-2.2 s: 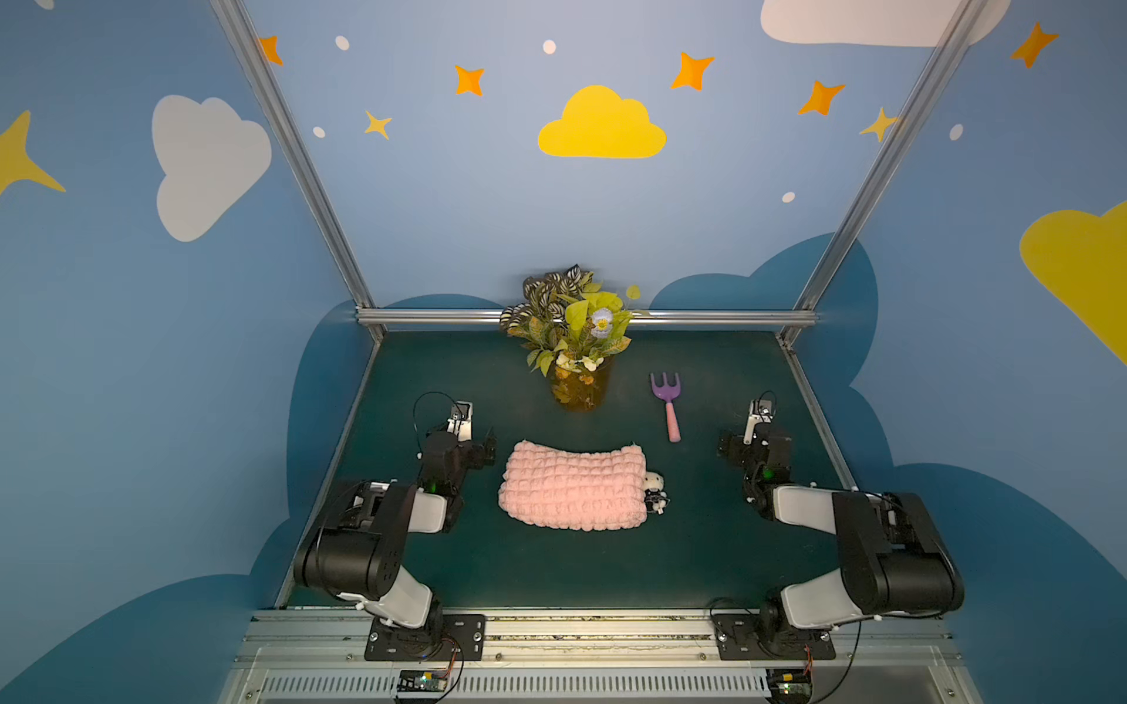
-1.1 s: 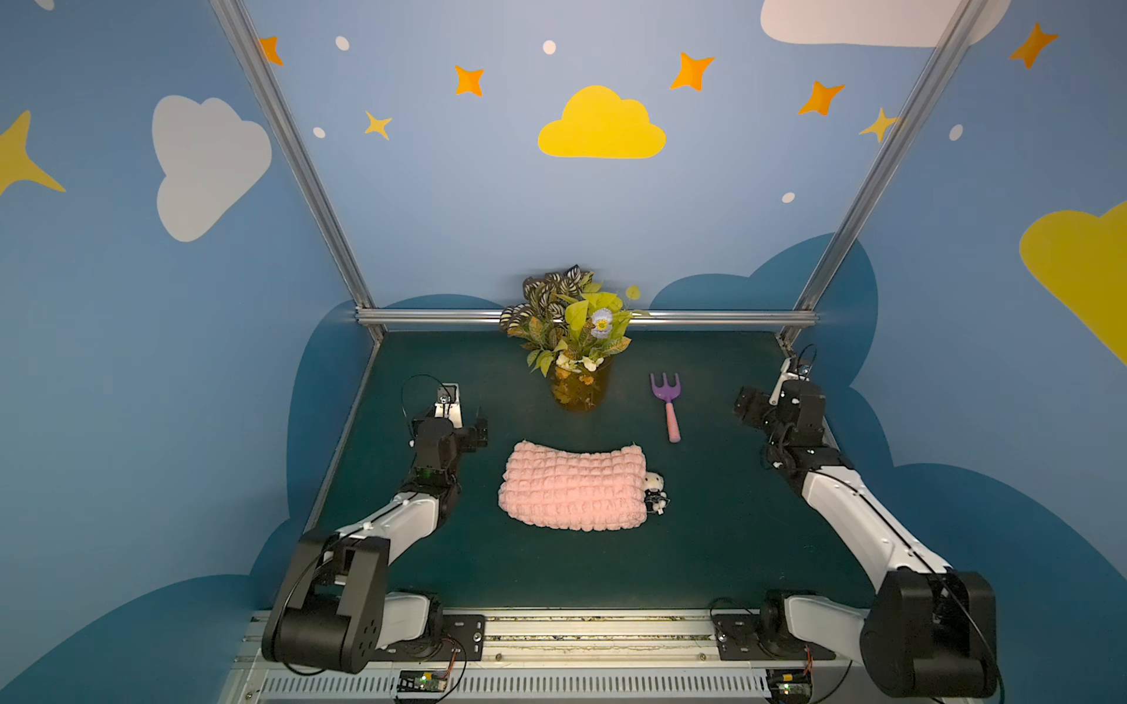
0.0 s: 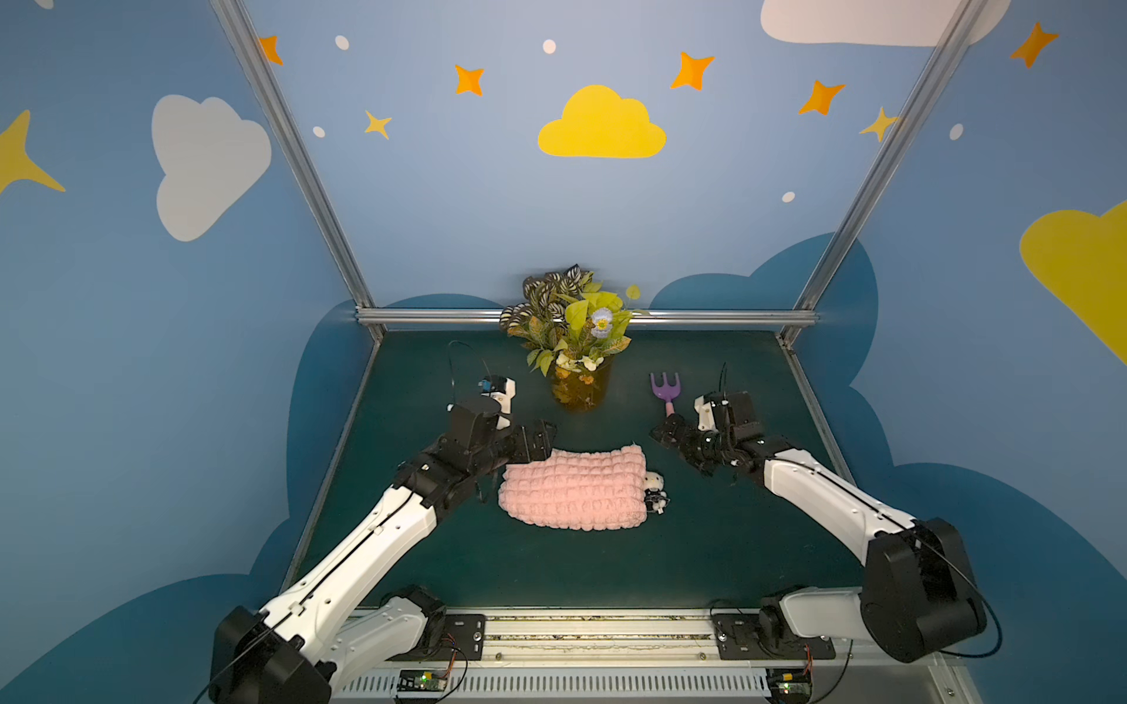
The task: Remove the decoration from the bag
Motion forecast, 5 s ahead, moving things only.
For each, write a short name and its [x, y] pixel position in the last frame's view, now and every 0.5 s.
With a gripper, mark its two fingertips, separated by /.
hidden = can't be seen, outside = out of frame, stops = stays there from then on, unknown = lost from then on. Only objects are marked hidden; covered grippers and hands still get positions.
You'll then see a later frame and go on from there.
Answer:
pink puffy knitted bag: [572, 486] [572, 486] [572, 486] [572, 486] [572, 486] [568, 487] [566, 482] [575, 471] [582, 456] [583, 444] [580, 442]
small white plush charm with red clip: [655, 493] [655, 493] [655, 493] [655, 493] [655, 493] [650, 488] [630, 466] [625, 454] [637, 445] [642, 437] [635, 443]
left gripper: [548, 424]/[549, 451] [634, 443]/[628, 468] [669, 455]/[659, 480] [658, 464]/[649, 485] [647, 467]/[641, 482] [630, 472]/[628, 477] [620, 459]/[618, 464] [619, 438]/[618, 443] [609, 416]/[609, 420] [609, 405]/[609, 409] [606, 405]/[606, 408]
right gripper: [662, 422]/[653, 435] [690, 418]/[683, 430] [717, 425]/[709, 436] [719, 432]/[710, 445] [714, 435]/[705, 447] [706, 434]/[697, 444] [698, 424]/[690, 433] [690, 412]/[683, 422] [666, 405]/[660, 414] [646, 402]/[642, 409] [635, 405]/[633, 410]

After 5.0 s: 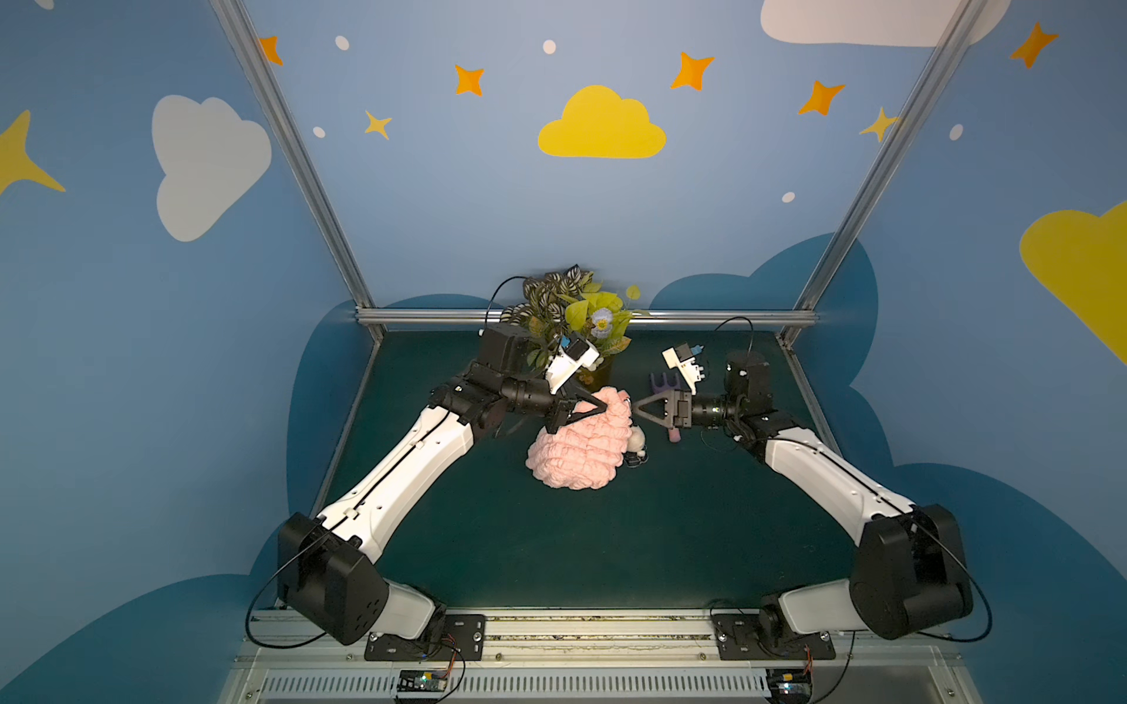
pink puffy knitted bag: [579, 442] [572, 442] [572, 449] [572, 448] [570, 449] [563, 452] [543, 453] [551, 470] [561, 485] stops
small white plush charm with red clip: [634, 444] [626, 428] [628, 447] [624, 444] [622, 446] [622, 447] [621, 446] [622, 459] [634, 466] [650, 458] [657, 453]
left gripper: [606, 405]/[606, 408] [598, 404]/[598, 407] [597, 412]/[597, 415] [597, 409]/[597, 413] [593, 409]/[593, 413] [585, 410]/[585, 414] [570, 415]/[570, 420] [567, 419]/[565, 427] [568, 417]/[564, 429] [596, 430]/[590, 442] [618, 439]/[612, 450]
right gripper: [634, 405]/[632, 410] [630, 406]/[630, 411] [625, 407]/[625, 412] [622, 413]/[622, 421] [619, 417]/[619, 426] [615, 419]/[617, 428] [613, 422]/[615, 427] [612, 436]/[614, 442] [621, 444]/[623, 449] [633, 437]/[635, 442] [640, 435]/[641, 440]

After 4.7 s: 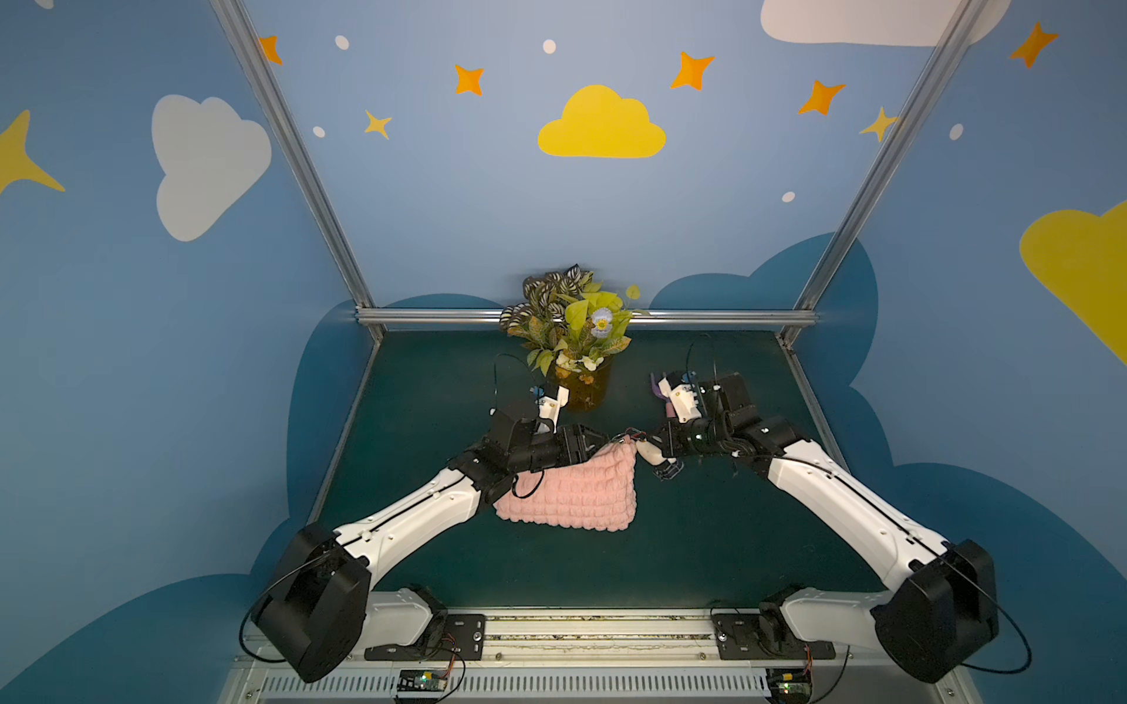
pink puffy knitted bag: [567, 484] [568, 481] [569, 478] [571, 474] [576, 469] [587, 458] [601, 445] [611, 447] stops
small white plush charm with red clip: [655, 454] [658, 452] [660, 450] [661, 450] [662, 457] [656, 475] [634, 472] [623, 477] [623, 480] stops
left gripper: [606, 436]/[600, 447] [624, 440]/[618, 451] [636, 439]/[631, 451] [635, 430]/[630, 441] [631, 423]/[628, 430] [637, 417]/[635, 422] [641, 413]/[640, 416] [641, 420]/[641, 423] [641, 424]/[641, 427] [640, 424]/[640, 428] [634, 413]/[634, 418]
right gripper: [637, 435]/[639, 440] [641, 435]/[642, 440] [643, 434]/[645, 439] [645, 433]/[646, 438] [646, 440]/[648, 445] [648, 455]/[650, 463] [665, 441]/[667, 451] [663, 427]/[664, 436] [656, 427]/[658, 434] [649, 433]/[651, 439] [648, 436]/[648, 441]

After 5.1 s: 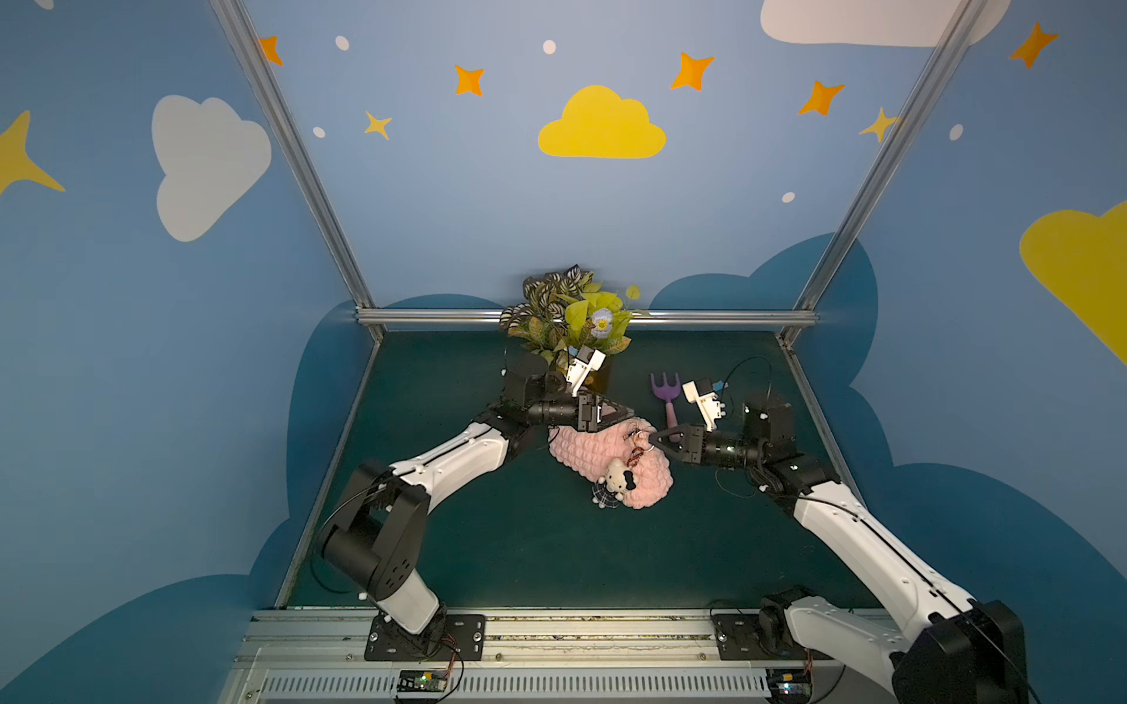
small white plush charm with red clip: [615, 480] [610, 482] [608, 480] [608, 480] [609, 479] [611, 478] [613, 476] [611, 467] [602, 459] stops
left gripper: [632, 410]/[632, 415] [611, 415]/[611, 422] [632, 433]/[632, 438] [634, 431]/[634, 436] [633, 431]/[633, 436] [633, 431]/[633, 436] [634, 430]/[634, 435] [634, 417]/[634, 423] stops

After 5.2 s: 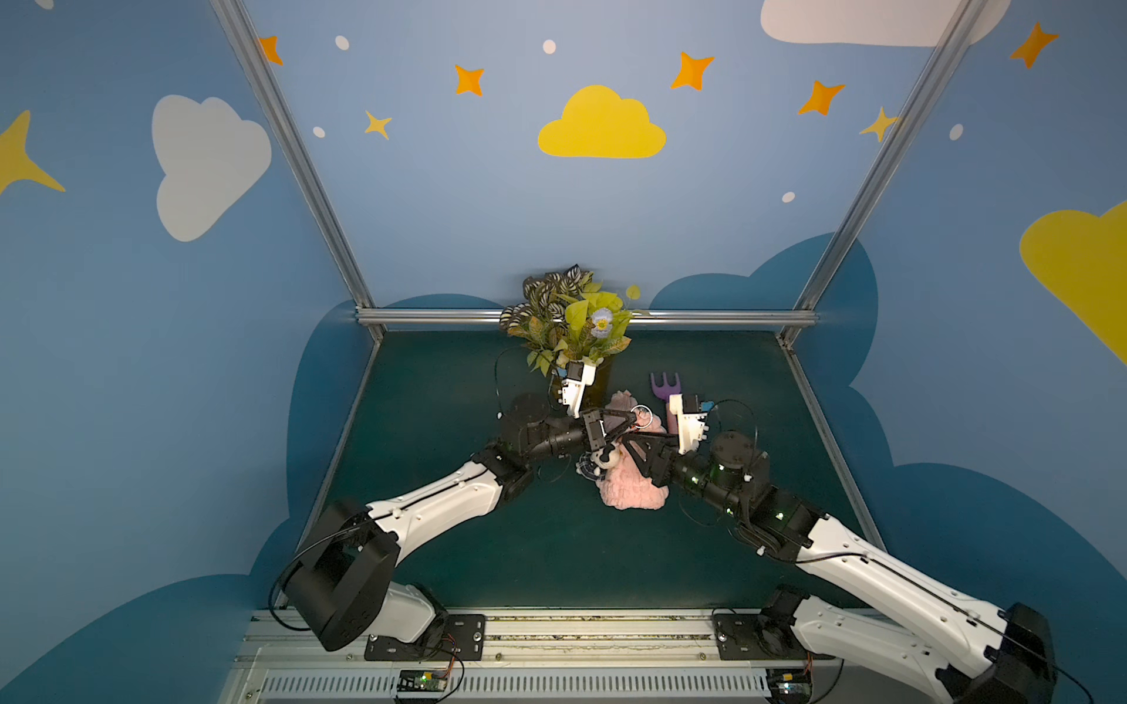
pink puffy knitted bag: [629, 452] [630, 450] [630, 447] [632, 449] [628, 452] [621, 453] [624, 443] [613, 427] [604, 433] [610, 445] [605, 448]
small white plush charm with red clip: [600, 458] [600, 454] [599, 451] [601, 456] [599, 461] hidden hidden [595, 452] [599, 481] [640, 483] [635, 481]
left gripper: [636, 415]/[636, 421] [638, 415]/[638, 421] [641, 415]/[641, 421] [642, 420]/[642, 425] [639, 427]/[638, 432] [641, 442]/[639, 448] [649, 448]/[647, 453] [617, 446]/[615, 451] [612, 435]/[612, 441] [622, 430]/[622, 435] [623, 431]/[623, 436]
right gripper: [625, 433]/[622, 442] [628, 430]/[623, 439] [630, 428]/[625, 436] [649, 434]/[644, 441] [664, 444]/[660, 451] [651, 450]/[647, 457] [639, 451]/[637, 459] [627, 432]/[625, 442] [625, 441]/[623, 453] [645, 445]/[643, 456] [661, 451]/[658, 460]

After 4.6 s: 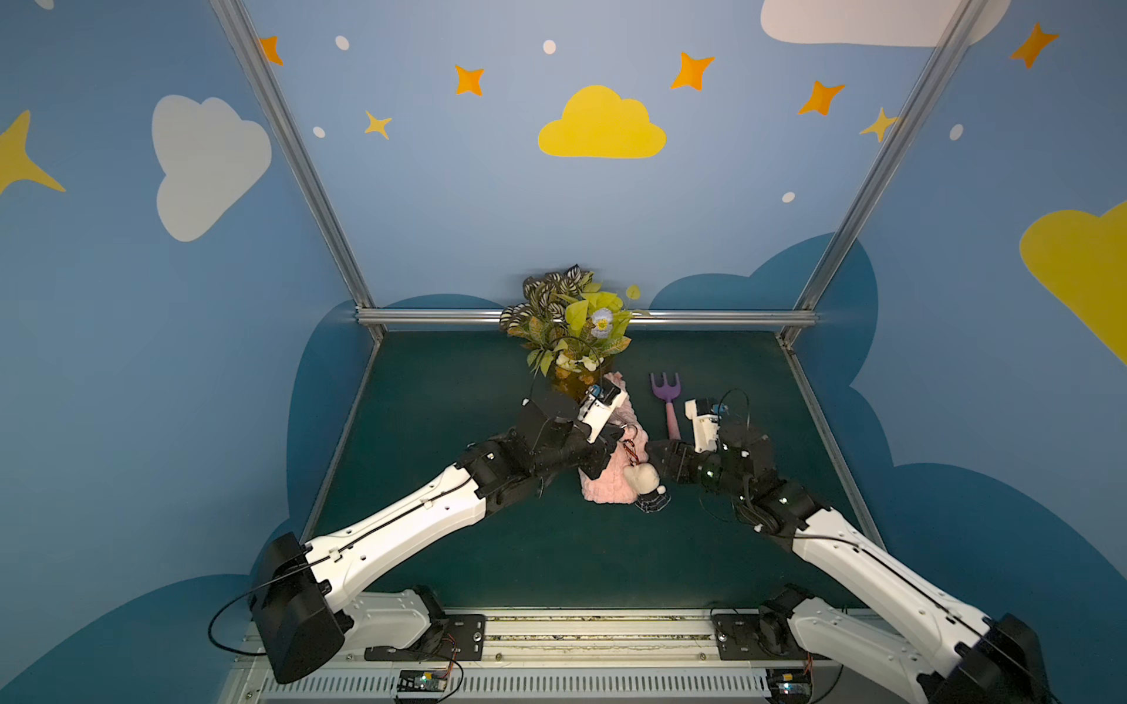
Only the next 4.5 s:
small white plush charm with red clip: [646, 482] [633, 481] [631, 482] [629, 484] [626, 483] [624, 483] stops
right gripper: [648, 445]/[646, 456] [663, 452]/[659, 461] [649, 449]/[646, 457] [633, 446]/[631, 453] [624, 450]/[623, 456] stops

